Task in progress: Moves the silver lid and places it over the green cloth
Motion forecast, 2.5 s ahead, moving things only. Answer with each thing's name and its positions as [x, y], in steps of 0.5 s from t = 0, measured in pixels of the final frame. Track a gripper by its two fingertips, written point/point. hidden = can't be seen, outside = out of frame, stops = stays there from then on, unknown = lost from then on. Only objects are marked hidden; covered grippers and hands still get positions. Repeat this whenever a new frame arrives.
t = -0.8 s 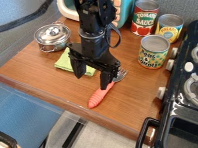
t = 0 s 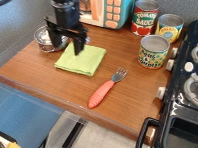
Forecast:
silver lid: [52, 34] [52, 34] [52, 34] [51, 35] [52, 37] [68, 35]
black robot gripper: [56, 48]/[76, 55] [48, 38]/[67, 44] [44, 32]/[60, 37] [47, 34]/[57, 37] [48, 36]/[53, 37] [63, 33]/[70, 35]

